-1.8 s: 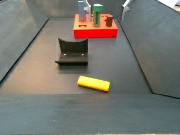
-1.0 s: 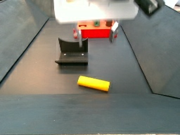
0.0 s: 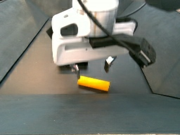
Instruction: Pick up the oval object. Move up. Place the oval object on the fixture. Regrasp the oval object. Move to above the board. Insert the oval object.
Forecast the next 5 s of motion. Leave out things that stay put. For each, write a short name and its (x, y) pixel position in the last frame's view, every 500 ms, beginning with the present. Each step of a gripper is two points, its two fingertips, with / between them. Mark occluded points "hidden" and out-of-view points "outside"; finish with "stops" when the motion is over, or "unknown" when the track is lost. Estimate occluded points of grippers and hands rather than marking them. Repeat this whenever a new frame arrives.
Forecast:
yellow oval peg: (94, 83) (94, 83) (94, 83) (94, 83) (94, 83) (96, 81) (98, 80) (100, 79) (100, 69) (101, 59) (100, 47)
gripper: (80, 77)/(104, 71) (81, 85)/(104, 78) (85, 89)/(103, 77) (85, 89)/(103, 76) (86, 89)/(103, 77) (91, 85)/(98, 79) (94, 85)/(101, 79) (94, 82)/(101, 77) (94, 74)/(102, 69) (94, 64)/(103, 58) (95, 51)/(105, 45)

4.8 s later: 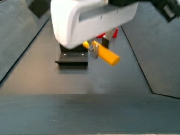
yellow oval peg: (101, 53) (99, 38) (95, 26) (87, 16) (79, 12) (74, 12) (72, 17) (73, 25) (73, 39) (72, 48) (72, 48)
gripper: (94, 57)/(104, 51) (96, 42)/(106, 37) (86, 27)/(97, 25) (79, 15)/(90, 15) (74, 14)/(85, 14) (67, 13)/(78, 14) (67, 12)/(78, 12) (68, 24)/(78, 24) (68, 40)/(77, 40) (62, 45)/(82, 45) (59, 32)/(81, 32)

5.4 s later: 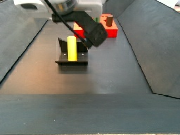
yellow oval peg: (72, 48) (72, 48) (72, 48) (72, 48) (72, 48) (72, 48) (72, 48) (72, 48) (72, 48) (72, 48) (74, 44)
gripper: (57, 22)/(81, 22) (58, 4)/(82, 3) (58, 4)/(82, 3) (58, 6)/(82, 4) (58, 6)/(83, 4) (58, 4)/(83, 4) (58, 3)/(83, 2) (60, 15)/(85, 13) (63, 32)/(85, 30) (64, 44)/(85, 42) (70, 40)/(79, 40)

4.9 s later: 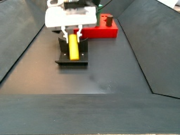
yellow oval peg: (74, 47) (75, 32) (76, 13) (76, 0) hidden hidden hidden hidden hidden (95, 1) (95, 4)
gripper: (70, 43)/(79, 42) (70, 27)/(80, 26) (71, 9)/(81, 9) outside outside outside outside outside outside outside (90, 4)/(96, 4)

